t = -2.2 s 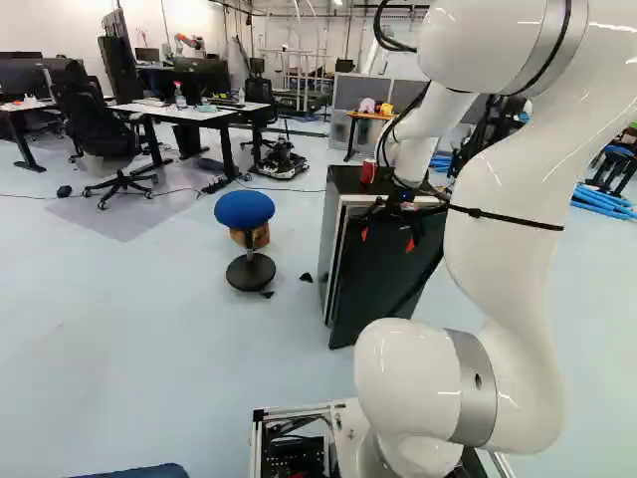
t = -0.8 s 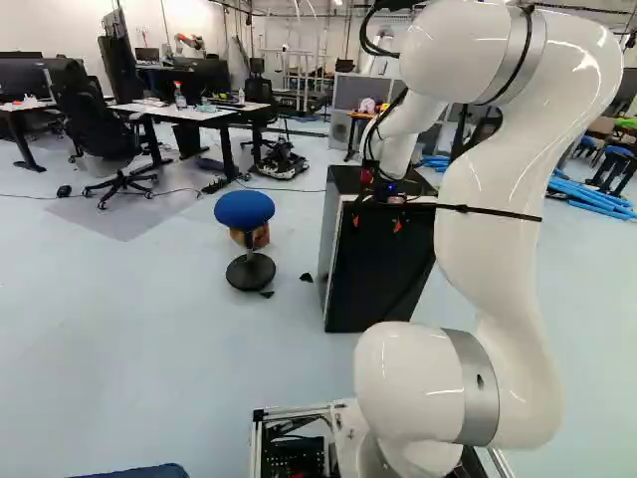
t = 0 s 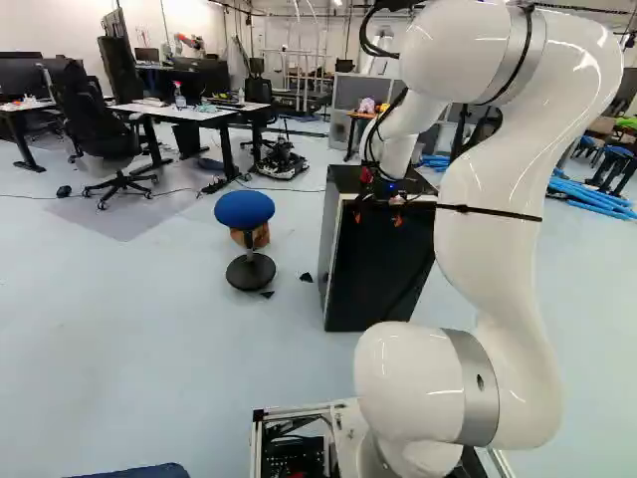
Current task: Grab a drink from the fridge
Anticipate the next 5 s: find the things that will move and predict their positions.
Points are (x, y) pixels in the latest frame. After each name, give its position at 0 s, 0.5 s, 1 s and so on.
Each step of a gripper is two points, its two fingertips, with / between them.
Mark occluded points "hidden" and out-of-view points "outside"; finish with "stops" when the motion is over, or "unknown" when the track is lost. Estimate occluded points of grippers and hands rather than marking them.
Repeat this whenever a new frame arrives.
robot's right gripper: (358, 220)/(394, 224) (359, 221)/(395, 224) (361, 228)/(399, 232) (362, 225)/(401, 229) (362, 214)/(401, 218) (361, 195)/(399, 199) (359, 173)/(395, 176) (355, 164)/(389, 167) (354, 163)/(388, 166) (353, 166)/(386, 169) (352, 169)/(384, 172)

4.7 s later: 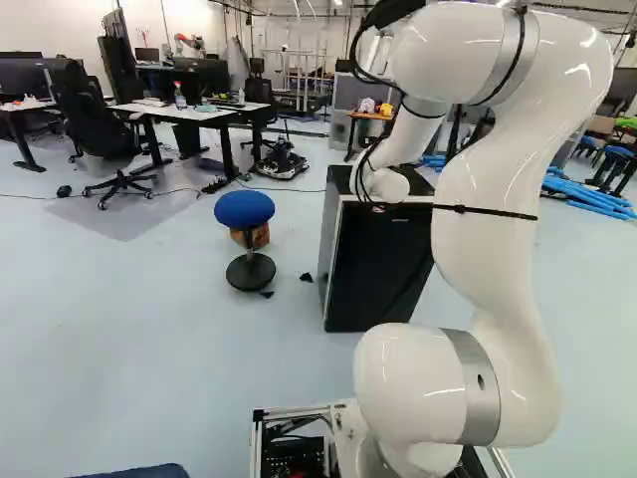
robot's right gripper: (353, 168)/(385, 170) (352, 166)/(384, 169) (353, 164)/(385, 167) (354, 162)/(385, 164) (354, 160)/(385, 163) (354, 165)/(384, 168) (358, 165)/(379, 167) (363, 162)/(375, 163) (365, 154)/(376, 155) stops

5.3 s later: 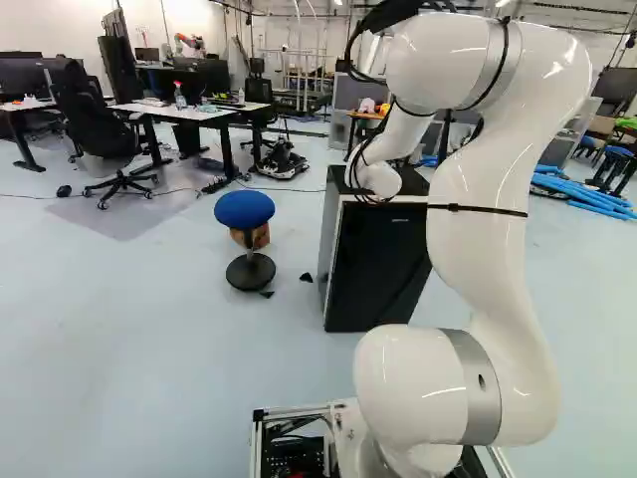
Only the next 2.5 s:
robot's right gripper: (360, 154)/(372, 155) (354, 158)/(367, 159) (347, 169)/(361, 170) (342, 186)/(357, 186) (340, 201)/(355, 202) (338, 212)/(354, 212)

